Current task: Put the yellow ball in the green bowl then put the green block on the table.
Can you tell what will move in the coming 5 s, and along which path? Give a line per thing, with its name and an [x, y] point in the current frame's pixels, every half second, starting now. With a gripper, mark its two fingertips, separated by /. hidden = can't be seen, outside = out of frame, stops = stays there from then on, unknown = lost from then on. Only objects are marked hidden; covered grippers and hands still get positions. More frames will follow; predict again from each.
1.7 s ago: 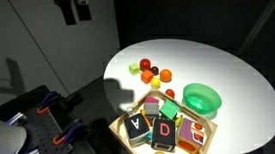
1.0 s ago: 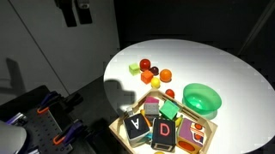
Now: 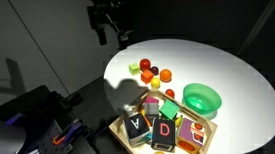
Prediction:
gripper: [121, 51]/[104, 46] [131, 52]/[113, 47] [131, 53]/[113, 48] [136, 64]/[118, 57] [145, 71]/[127, 64] [153, 68]/[135, 61] [161, 68]/[144, 61] [164, 77]/[149, 70] [167, 82]/[152, 75] [168, 85]/[153, 78] [167, 85]/[152, 79]

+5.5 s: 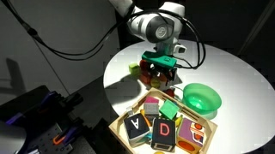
yellow ball: [155, 83] [155, 83] [155, 83] [155, 83] [155, 83] [155, 83] [155, 83] [155, 83] [156, 82] [157, 82] [160, 79]
gripper: [166, 85]/[151, 79] [165, 86]/[150, 79] [164, 85]/[149, 79] [164, 85]/[150, 79] [164, 85]/[150, 79] [165, 85]/[151, 79] [164, 85]/[150, 79] [164, 85]/[150, 79] [162, 87]/[150, 81] [160, 86]/[152, 82] [163, 84]/[154, 80]

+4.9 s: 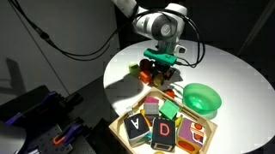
yellow ball: [159, 80] [164, 76] [174, 74] [182, 79] [190, 82] [199, 86] [208, 107] [204, 106] [203, 106] [204, 106] [206, 106]
gripper: [162, 85]/[153, 81] [167, 81]/[158, 76] [178, 79]/[167, 74] [186, 86]/[175, 79] [193, 89]/[181, 81] [202, 88]/[189, 80] [208, 88]/[188, 77] [199, 85]/[181, 74] [188, 79]/[171, 69] [182, 75]/[165, 65] [170, 75]/[153, 66]

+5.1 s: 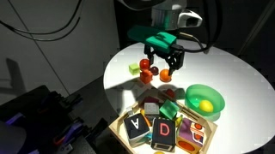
gripper: [169, 75]/[151, 65] [156, 73]/[139, 63] [146, 67]/[128, 57] [140, 59]/[123, 51] [143, 64]/[126, 55] [149, 82]/[132, 70] [158, 97]/[141, 83] [172, 107]/[152, 93] [182, 108]/[161, 96] [184, 112]/[163, 100] [179, 114]/[166, 106]

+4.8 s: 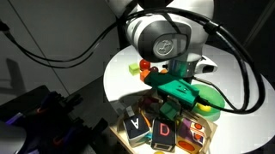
green block: [169, 110] [168, 107] [163, 95] [158, 86] [154, 78] [151, 73] [149, 75] [147, 80] [143, 88] stops
gripper: [181, 114]/[165, 105] [176, 111]/[164, 104] [172, 97]/[161, 91] [166, 87]/[155, 82] [162, 78]/[152, 74] [158, 72]/[149, 68] [156, 72]/[147, 69] [154, 78]/[146, 75] [157, 79]/[143, 74] [160, 78]/[145, 73] [161, 75]/[145, 69]

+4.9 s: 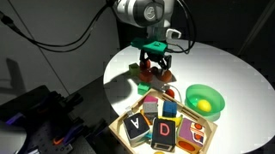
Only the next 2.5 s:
gripper: [161, 75]/[146, 70] [156, 73]/[141, 66] [146, 74]/[130, 66] [138, 70]/[122, 62] [133, 62]/[117, 55] [130, 53]/[112, 46]

